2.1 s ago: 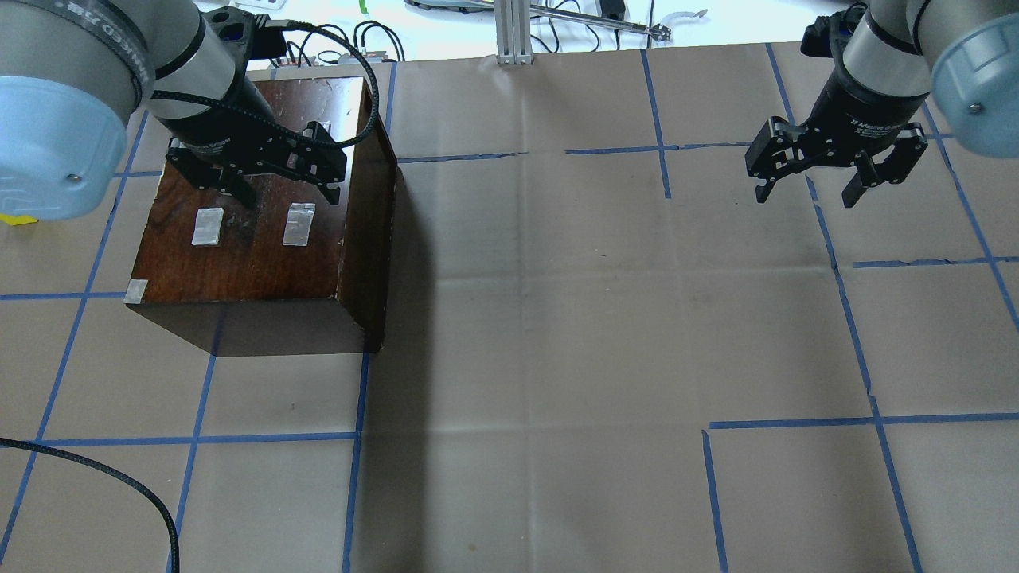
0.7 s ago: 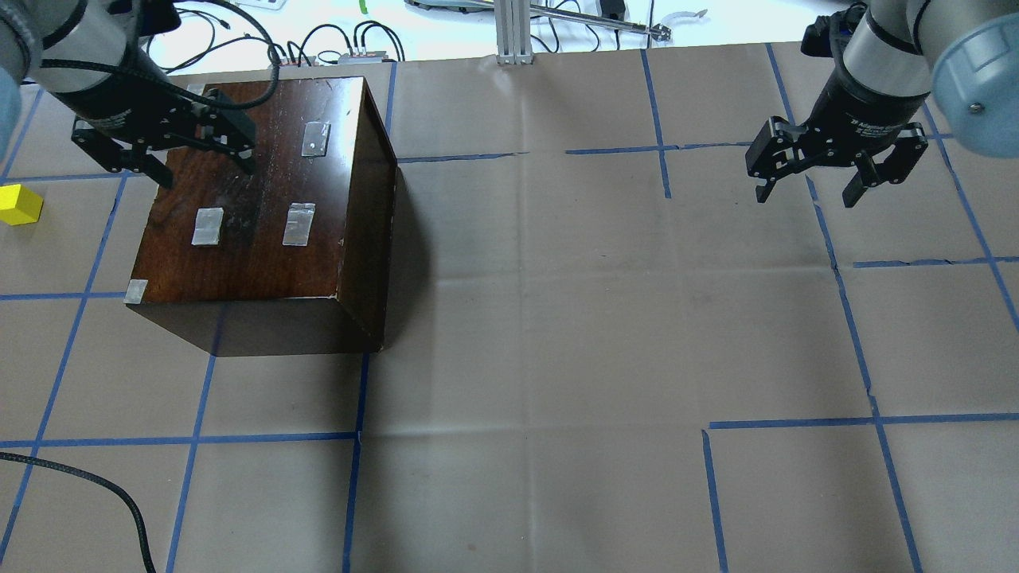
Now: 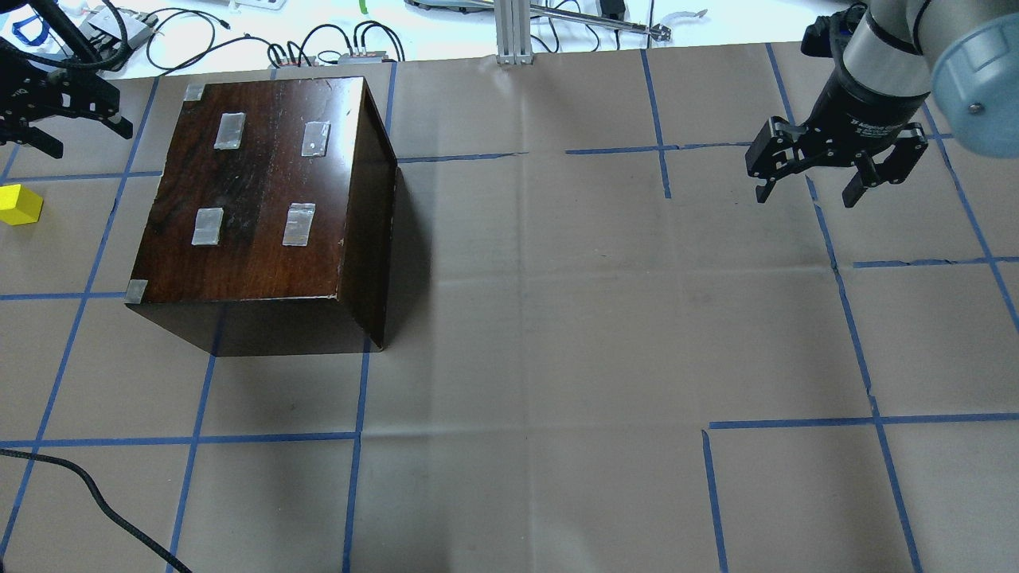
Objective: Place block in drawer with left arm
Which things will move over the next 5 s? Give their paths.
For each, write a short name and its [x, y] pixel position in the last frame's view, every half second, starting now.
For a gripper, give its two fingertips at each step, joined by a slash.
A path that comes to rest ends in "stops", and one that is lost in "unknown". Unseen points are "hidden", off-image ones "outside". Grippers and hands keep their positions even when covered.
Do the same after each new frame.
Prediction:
robot's left gripper: [65, 151]/[129, 132] [58, 162]/[111, 147] [87, 193]/[135, 182] [107, 205]/[153, 194] [119, 210]/[163, 200] [131, 215]/[173, 204] [134, 212]/[176, 201] [106, 216]/[149, 204] [64, 225]/[106, 214] [44, 226]/[87, 215] [14, 209]/[61, 199]

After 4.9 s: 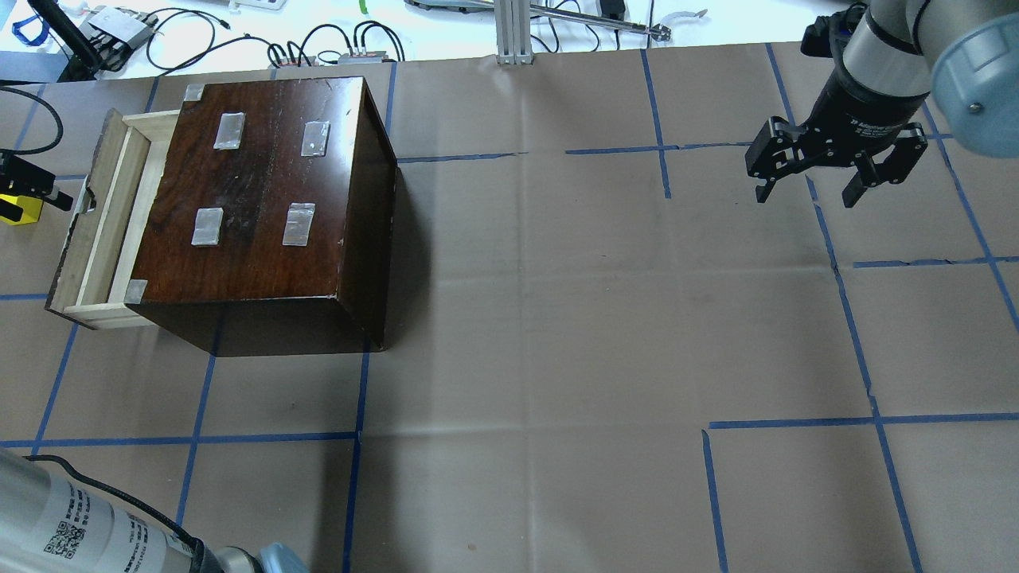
robot's left gripper: [26, 216]/[71, 205] outside/[42, 191] outside/[13, 157] outside/[3, 140] outside/[18, 153] outside/[34, 183] [6, 208]/[47, 202] [13, 210]/[39, 206] outside/[1, 190] outside outside/[11, 211]

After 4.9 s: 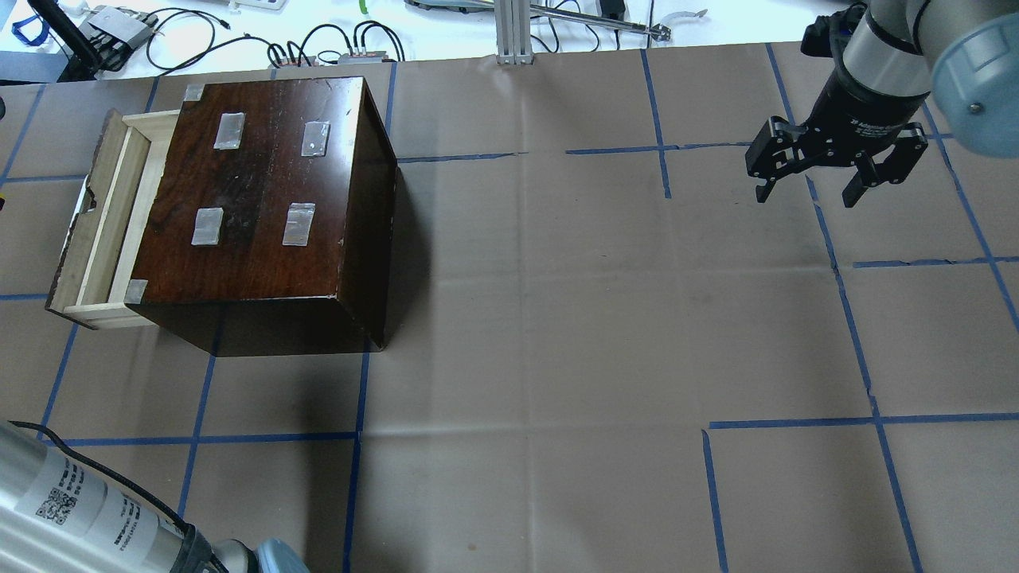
yellow block: hidden [21, 209] [69, 214] [97, 224] [111, 226] [116, 221] [137, 218] stops
robot's left gripper: outside/[3, 208] [21, 214]/[56, 205] [75, 221]/[112, 211] [99, 234]/[135, 223] [120, 235]/[155, 226] [118, 227]/[153, 218] [84, 212]/[148, 197] [69, 205]/[137, 186] [135, 191]/[210, 169] [221, 193]/[299, 174] [247, 202]/[326, 191]

